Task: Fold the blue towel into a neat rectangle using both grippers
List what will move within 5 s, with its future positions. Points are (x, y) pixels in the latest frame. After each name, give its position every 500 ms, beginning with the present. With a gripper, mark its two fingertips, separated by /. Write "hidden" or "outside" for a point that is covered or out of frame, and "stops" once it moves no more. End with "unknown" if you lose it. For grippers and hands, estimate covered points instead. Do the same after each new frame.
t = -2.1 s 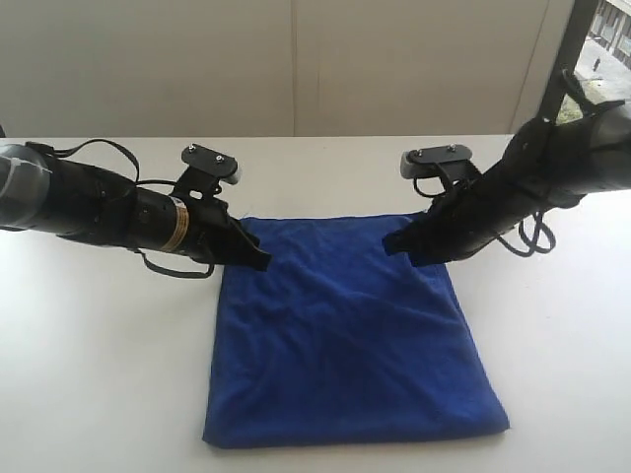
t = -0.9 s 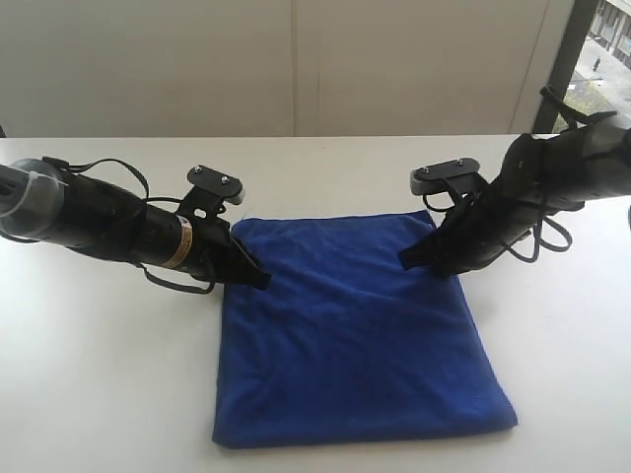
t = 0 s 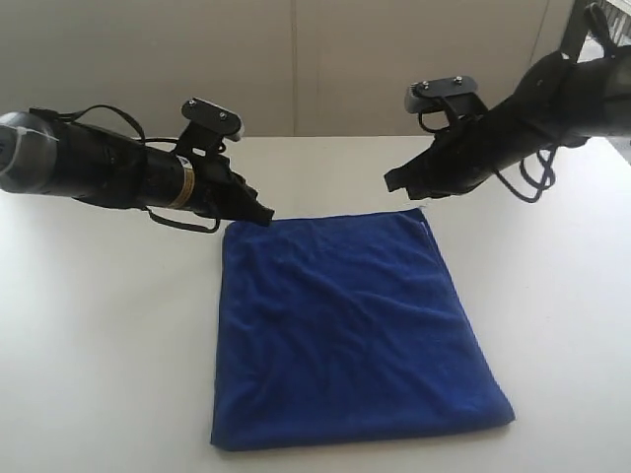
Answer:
robot's left gripper: (260, 201)/(263, 202) (263, 236)/(266, 237) (262, 235)/(265, 236) (262, 235)/(265, 236) (272, 185)/(274, 186) (264, 285)/(266, 286) (245, 320)/(248, 322) (240, 320)/(243, 322) (251, 284)/(253, 285) (241, 353)/(243, 355) (246, 373)/(249, 375)
robot's right gripper: (413, 194)/(413, 194) (390, 219)/(390, 219) (410, 231)/(410, 231) (428, 223)/(428, 223) (434, 169)/(434, 169) (402, 278)/(402, 277) (413, 324)/(413, 324) (424, 327)/(424, 327) (428, 289)/(428, 289) (456, 368)/(457, 368) (443, 366)/(443, 366)

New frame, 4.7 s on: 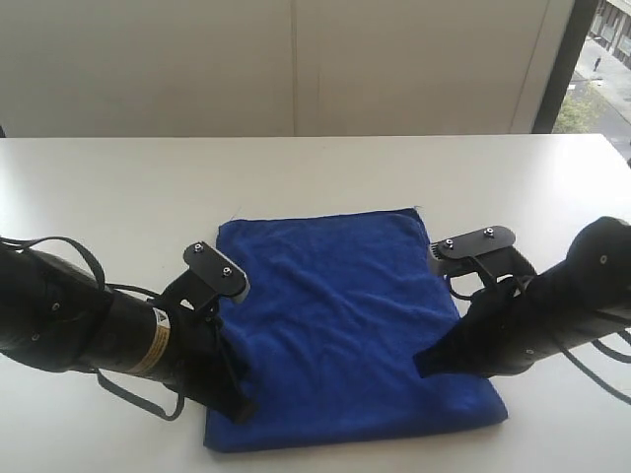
blue towel: (341, 336) (341, 336) (339, 337) (339, 337) (340, 338) (337, 340) (336, 341) (336, 342) (335, 342) (329, 345) (317, 342)
robot's left gripper: (243, 372)/(246, 374) (239, 378)/(242, 380) (232, 382)/(234, 384) (226, 353)/(229, 355) (246, 396)/(248, 399) (226, 439)/(229, 442) (225, 439)/(228, 441) (259, 352)/(262, 355) (234, 422)/(237, 424) (212, 424)/(215, 426) (199, 411)/(202, 413)
robot's right gripper: (449, 361)/(449, 361) (443, 376)/(443, 376) (445, 378)/(445, 378) (447, 378)/(447, 378) (448, 356)/(448, 356) (458, 406)/(458, 406) (472, 403)/(472, 403) (480, 272)/(480, 272) (489, 278)/(489, 278) stops

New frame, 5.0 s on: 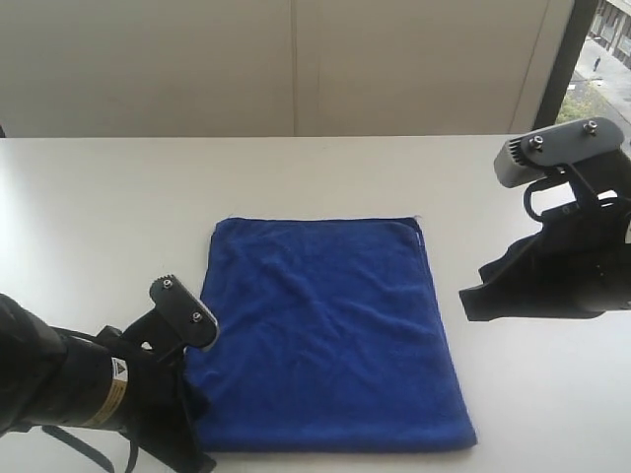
robot's left gripper: (199, 411)/(202, 413) (227, 284)/(230, 287) (43, 242)/(45, 246) (136, 422)/(133, 431) (172, 406)/(154, 471) (179, 409)/(161, 471) (179, 416)/outside (179, 417)/(163, 471) (170, 444)/(168, 451) (169, 421)/(168, 428) (141, 449)/(139, 456)
robot's right gripper: (489, 278)/(489, 278) (503, 250)/(503, 250) (519, 241)/(519, 241) (458, 362)/(458, 362) (461, 430)/(450, 372) (471, 442)/(454, 384) (472, 449)/(456, 390) (472, 459)/(457, 409) (468, 443)/(466, 436) (468, 414)/(467, 412) (486, 421)/(485, 418)

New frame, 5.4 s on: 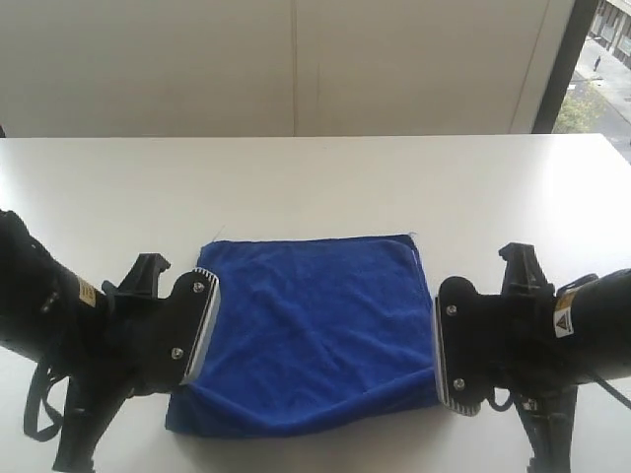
blue towel: (311, 339) (312, 330) (310, 320) (310, 313) (310, 306) (311, 299) (312, 290) (308, 286) (305, 283) stops
robot's left gripper: (176, 384)/(174, 390) (175, 335)/(174, 341) (180, 303)/(180, 309) (194, 280)/(194, 286) (184, 264)/(185, 270) (212, 239)/(213, 244) (214, 229)/(215, 234) (206, 244)/(207, 249) (208, 238)/(209, 242) (205, 217)/(214, 255) (193, 175)/(210, 227)
robot's right gripper: (473, 368)/(473, 365) (452, 342)/(452, 339) (439, 302)/(439, 300) (435, 284)/(436, 282) (436, 268)/(437, 266) (429, 265)/(429, 263) (431, 244)/(431, 242) (417, 239)/(418, 237) (413, 247)/(414, 245) (401, 259)/(418, 216) (402, 233)/(424, 183)

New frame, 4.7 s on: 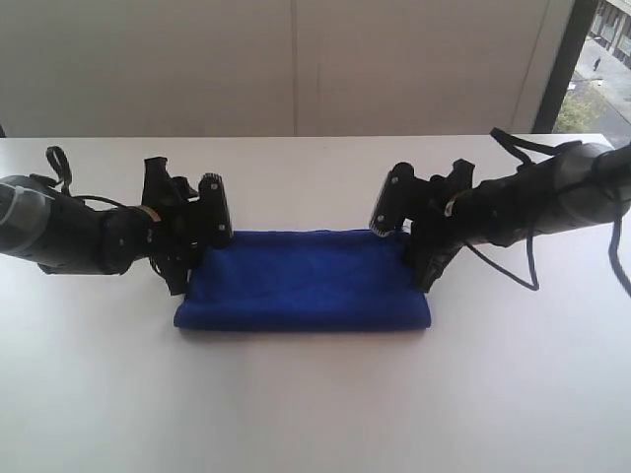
robot's left gripper: (201, 197)/(216, 248) (179, 155)/(203, 206) (242, 239)/(243, 241) (243, 299)/(244, 302) (233, 297)/(234, 299) (196, 328)/(198, 330) (196, 274)/(198, 277) (198, 289)/(199, 291) (198, 289)/(199, 291) (175, 161)/(178, 164) outside
robot's right gripper: (401, 259)/(420, 211) (402, 209)/(430, 160) (416, 221)/(416, 221) (394, 300)/(394, 300) (398, 294)/(398, 293) (302, 318)/(302, 318) (380, 243)/(380, 243) (403, 321)/(403, 321) (403, 315)/(403, 315) (411, 136)/(411, 136) (554, 128)/(554, 128)

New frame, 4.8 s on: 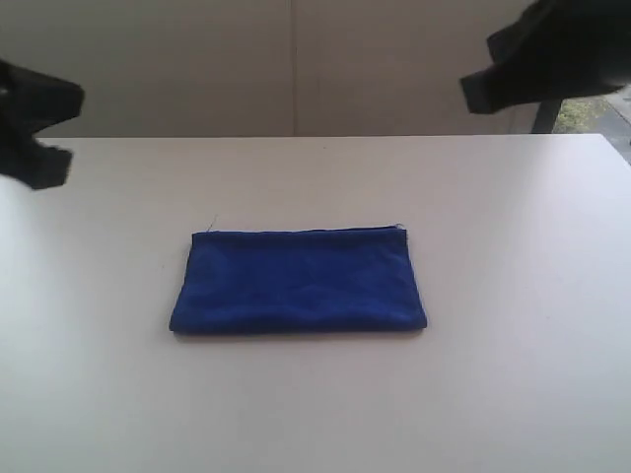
robot's left gripper: (67, 97)/(71, 99) outside outside/(2, 393) outside/(2, 394) outside outside outside outside stops
robot's right gripper: (507, 44)/(507, 43) (520, 305)/(520, 305) (525, 389)/(525, 389) (526, 390)/(526, 390) (526, 390)/(526, 390) (526, 391)/(527, 391) (526, 391)/(527, 391) (526, 391)/(527, 391) (538, 375)/(539, 375) outside outside

